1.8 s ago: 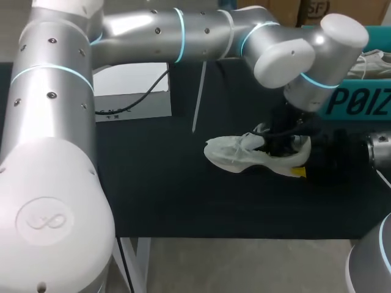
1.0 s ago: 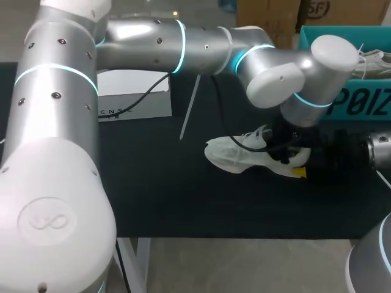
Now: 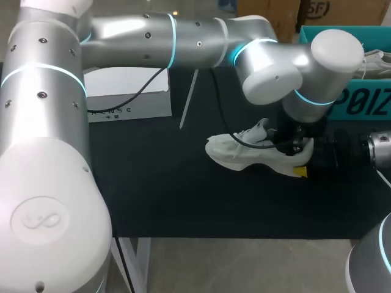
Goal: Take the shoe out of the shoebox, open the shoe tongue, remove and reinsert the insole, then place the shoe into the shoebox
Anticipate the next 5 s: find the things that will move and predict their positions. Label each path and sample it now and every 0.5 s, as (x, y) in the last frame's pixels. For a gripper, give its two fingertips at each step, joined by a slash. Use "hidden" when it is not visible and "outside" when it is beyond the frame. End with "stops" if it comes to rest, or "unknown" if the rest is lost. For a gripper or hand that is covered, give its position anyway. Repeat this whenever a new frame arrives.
blue and black insole: (264, 150) (264, 149) (264, 148) (269, 147) (294, 143) (329, 114) (329, 88) (300, 84) (272, 79) (254, 72) (251, 60)
robot's left gripper: (276, 147)/(276, 148) (278, 139)/(278, 139) (276, 134)/(276, 135) (288, 138)/(288, 138) (323, 129)/(323, 129) (355, 100)/(355, 101) (335, 68)/(335, 68) (283, 63)/(283, 63) (247, 67)/(248, 67) (247, 55)/(247, 55) (243, 41)/(243, 42)

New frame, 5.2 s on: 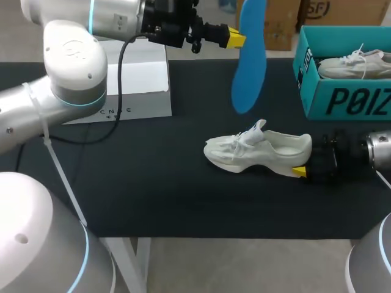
blue and black insole: (250, 55) (265, 44) (271, 49) (267, 55) stops
robot's left gripper: (243, 41)/(243, 41) (253, 28)/(253, 28) (258, 26)/(258, 27) (255, 33)/(254, 33) (254, 33)/(254, 33) (254, 33)/(254, 33) (254, 33)/(254, 33) (254, 33)/(254, 33) (254, 33)/(254, 33) (254, 33)/(254, 33) (262, 27)/(262, 27)
robot's right gripper: (292, 170)/(291, 150) (292, 170)/(291, 150) (292, 170)/(291, 150) (292, 170)/(291, 150) (298, 170)/(297, 148) (314, 165)/(314, 141) (325, 156)/(327, 131) (321, 147)/(326, 119) (324, 146)/(327, 118) (325, 142)/(326, 115) (324, 141)/(325, 115)

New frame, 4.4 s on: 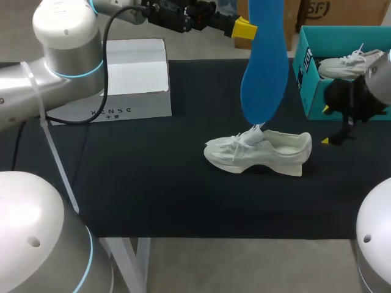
white sneaker: (259, 151) (259, 151) (259, 151) (259, 151) (259, 151) (259, 151) (259, 151) (262, 150) (268, 145) (274, 139) (279, 135)
robot's left gripper: (254, 33)/(254, 33) (261, 29)/(261, 29) (252, 31)/(252, 31) stops
robot's right gripper: (325, 143)/(326, 116) (324, 142)/(325, 115) (324, 142)/(325, 115) (316, 140)/(318, 114) (291, 139)/(294, 114) (287, 142)/(291, 119) (286, 152)/(288, 133) (290, 141)/(290, 138) (299, 128)/(299, 126) (302, 125)/(302, 124) (316, 131)/(317, 130)

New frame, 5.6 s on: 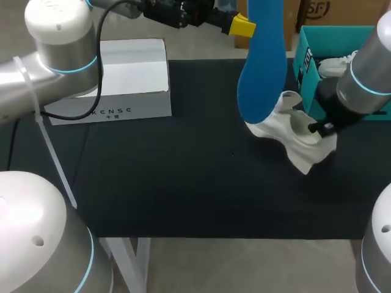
white sneaker: (288, 129) (287, 140) (287, 149) (280, 157) (277, 161) stops
robot's right gripper: (322, 138)/(323, 138) (316, 160)/(318, 161) (308, 170)/(310, 170) (304, 178)/(305, 178) (292, 167)/(309, 170) (310, 146)/(343, 154) (320, 134)/(352, 145) (330, 111)/(353, 131) (319, 107)/(332, 133) (286, 97)/(298, 126) (266, 109)/(270, 139)

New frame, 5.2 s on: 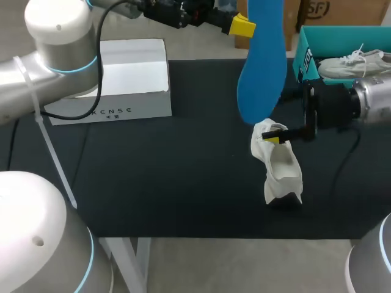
blue and black insole: (263, 56) (263, 56) (299, 71) (315, 81) (314, 82) (321, 107) (319, 116) (307, 122) (292, 133) (284, 143) (277, 145)
robot's left gripper: (253, 30)/(253, 30) (253, 30)/(253, 30) (285, 53)/(285, 54) (306, 75)/(306, 76) (304, 77)/(304, 78) (310, 100)/(309, 101) (318, 116)/(317, 117) (296, 117)/(296, 117) (276, 131)/(275, 131) (272, 134)/(272, 134) (262, 145)/(261, 145)

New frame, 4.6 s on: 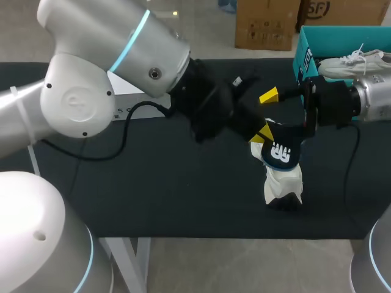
blue and black insole: (283, 145) (275, 145) (267, 145) (262, 144) (266, 140) (269, 139) (270, 146) (271, 153) (277, 157) (296, 161) (305, 168)
robot's left gripper: (270, 139)/(270, 139) (261, 145)/(260, 145) (256, 143)/(256, 143) (252, 141)/(252, 141) (256, 138)/(256, 139) (259, 139)/(258, 139) (269, 115)/(254, 132) (258, 75)/(230, 113) stops
robot's right gripper: (260, 102)/(262, 131) (260, 102)/(262, 131) (260, 102)/(262, 131) (263, 98)/(265, 128) (264, 106)/(264, 123) (264, 116)/(264, 117) (262, 120)/(262, 121) (263, 122)/(263, 124) (272, 124)/(271, 126) (302, 121)/(301, 123) (294, 125)/(294, 126)

